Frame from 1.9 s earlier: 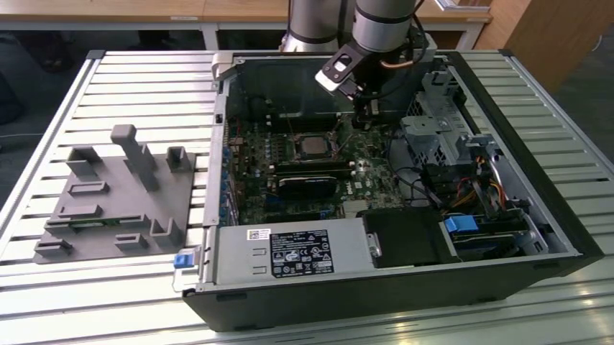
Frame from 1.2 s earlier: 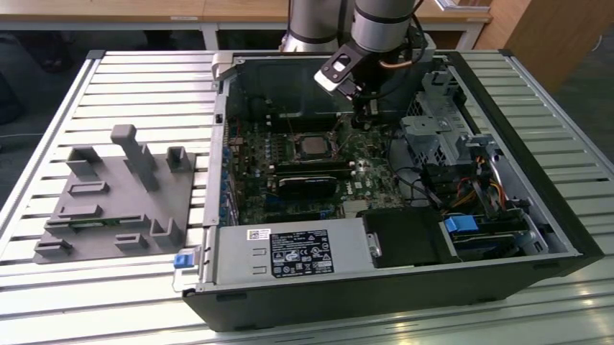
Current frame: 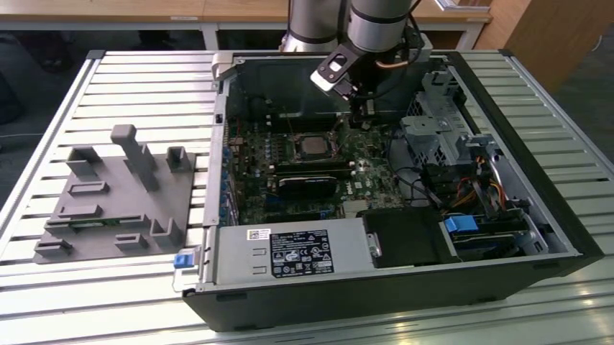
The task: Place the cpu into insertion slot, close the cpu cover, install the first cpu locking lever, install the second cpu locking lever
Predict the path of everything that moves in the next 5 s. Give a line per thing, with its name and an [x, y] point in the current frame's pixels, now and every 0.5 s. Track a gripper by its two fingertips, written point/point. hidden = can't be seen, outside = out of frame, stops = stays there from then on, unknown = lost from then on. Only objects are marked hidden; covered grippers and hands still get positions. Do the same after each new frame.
metal cpu socket cover: [341, 136] [340, 135] [339, 135] [338, 135] [337, 134] [335, 134] [332, 135] [320, 142] [316, 145] stops
gripper: [354, 134]/[354, 134] [353, 134]/[353, 134] [352, 134]/[352, 134] [350, 135]/[350, 135] [348, 135]/[348, 135] [346, 136]/[346, 136] [342, 137]/[342, 137] [340, 138]/[340, 138] [336, 139]/[336, 138] [333, 139]/[333, 139] [328, 140]/[328, 139]

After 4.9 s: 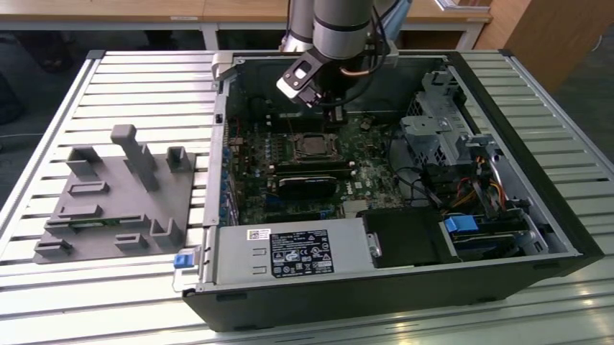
gripper: [329, 140]/[329, 139] [324, 140]/[324, 140] [321, 140]/[321, 140] [319, 140]/[319, 140] [317, 140]/[317, 140] [317, 140]/[317, 140] [317, 139]/[317, 139] [317, 136]/[317, 136] [318, 131]/[317, 131] stops

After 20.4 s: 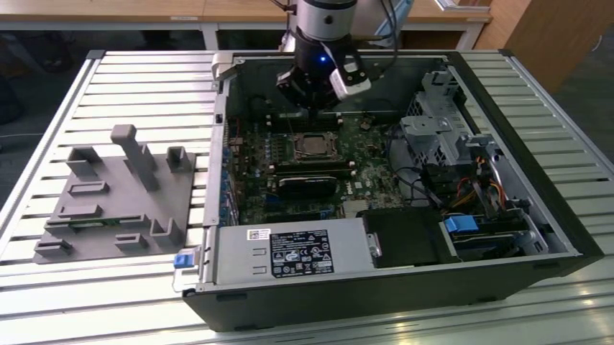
gripper: [312, 130]/[312, 130] [312, 131]/[311, 131] [311, 132]/[311, 132] [306, 132]/[305, 132] [299, 132]/[298, 132] [292, 132]/[292, 132] [288, 132]/[288, 132] [286, 131]/[285, 131] [283, 130]/[283, 130] stops

